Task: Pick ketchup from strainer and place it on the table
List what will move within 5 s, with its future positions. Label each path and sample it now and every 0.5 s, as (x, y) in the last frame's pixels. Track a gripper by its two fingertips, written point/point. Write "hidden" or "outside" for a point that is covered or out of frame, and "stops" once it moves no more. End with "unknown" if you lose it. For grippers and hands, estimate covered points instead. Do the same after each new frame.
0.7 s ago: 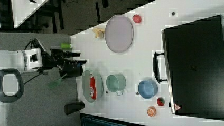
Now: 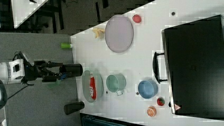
red ketchup bottle: (93, 87) (93, 87) (93, 87) (93, 87) (93, 87) (93, 87) (93, 87) (85, 78) (78, 70) (73, 61) (109, 59)
black robot gripper: (63, 64)/(67, 76) (63, 81)/(66, 86) (67, 93)/(70, 93) (82, 91)/(85, 90) (89, 90)/(91, 89) (91, 89)/(93, 89) (93, 89)/(95, 89) (86, 81)/(89, 81) (80, 73)/(83, 73) (75, 66)/(78, 65) (111, 66)/(114, 65)

